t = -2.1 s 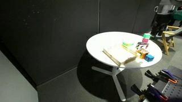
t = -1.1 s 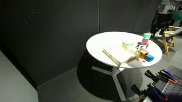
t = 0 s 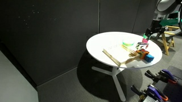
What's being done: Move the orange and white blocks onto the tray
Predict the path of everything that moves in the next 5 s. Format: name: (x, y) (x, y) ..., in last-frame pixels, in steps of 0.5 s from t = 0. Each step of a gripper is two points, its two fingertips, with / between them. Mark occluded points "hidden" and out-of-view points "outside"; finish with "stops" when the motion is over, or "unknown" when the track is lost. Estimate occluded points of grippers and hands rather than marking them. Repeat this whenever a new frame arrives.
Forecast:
gripper: (157, 39)/(148, 41) (153, 42)/(145, 44) (153, 45)/(145, 47) (153, 45)/(145, 47) (151, 46)/(143, 48) (149, 47)/(142, 49) (148, 49)/(141, 51) (148, 50)/(141, 52) (148, 50)/(141, 52) (146, 51)/(142, 52) (147, 51)/(144, 52)

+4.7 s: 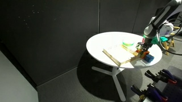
orange soft block: (143, 54) (144, 52) (144, 50) (140, 48) (136, 47) (131, 48) (126, 48) (123, 49) (122, 50) (121, 51) (120, 51)
gripper: (146, 51)/(143, 52) (147, 50)/(145, 51) (147, 47)/(145, 48) (143, 45)/(141, 46) (137, 43)/(135, 44) (133, 43)/(131, 44) (128, 45)/(126, 46) (124, 46)/(122, 47) (123, 47)/(121, 48) (124, 47)/(120, 48) (126, 45)/(119, 47)

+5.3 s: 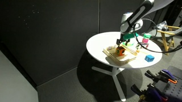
gripper: (126, 45)/(119, 47) (128, 44)/(121, 45) (132, 42)/(124, 43) (138, 40)/(130, 41) (145, 39)/(136, 40) (151, 39)/(142, 39) (154, 38)/(145, 39) (151, 39)/(143, 39) (148, 39)/(140, 40) (146, 41)/(139, 42) (146, 42)/(138, 43)

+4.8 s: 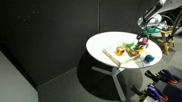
black and white patterned block: (141, 46) (141, 46) (141, 46) (141, 46) (141, 46) (140, 46) (142, 44) (142, 43) (138, 42) (135, 41) (133, 41)
gripper: (146, 42)/(139, 42) (146, 42)/(138, 43) (145, 43)/(138, 43) (146, 44)/(138, 44) (144, 45)/(139, 45) (142, 45)/(140, 45) (143, 43)/(142, 43) (144, 41)/(142, 41) (141, 40)/(139, 40) (137, 40)/(136, 40) (135, 39)/(134, 40)

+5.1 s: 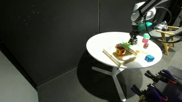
black and white patterned block: (133, 41) (131, 42) (128, 43) (126, 45) (124, 45) stops
gripper: (135, 39)/(133, 40) (132, 39)/(131, 40) (129, 41)/(128, 42) (127, 42)/(126, 43) (126, 43)/(125, 43) (125, 43)/(124, 44) (125, 44)/(124, 44) (125, 44)/(124, 44) (124, 43)/(123, 44) (124, 43)/(123, 44) (126, 42)/(121, 45)

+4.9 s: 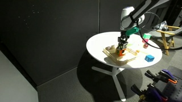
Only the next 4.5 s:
gripper: (126, 42)/(121, 45) (127, 42)/(120, 45) (127, 41)/(120, 44) (127, 39)/(120, 42) (127, 39)/(120, 41) (130, 38)/(122, 40) (136, 38)/(128, 40) (141, 37)/(133, 39) (147, 35)/(140, 37) (152, 33)/(145, 36)

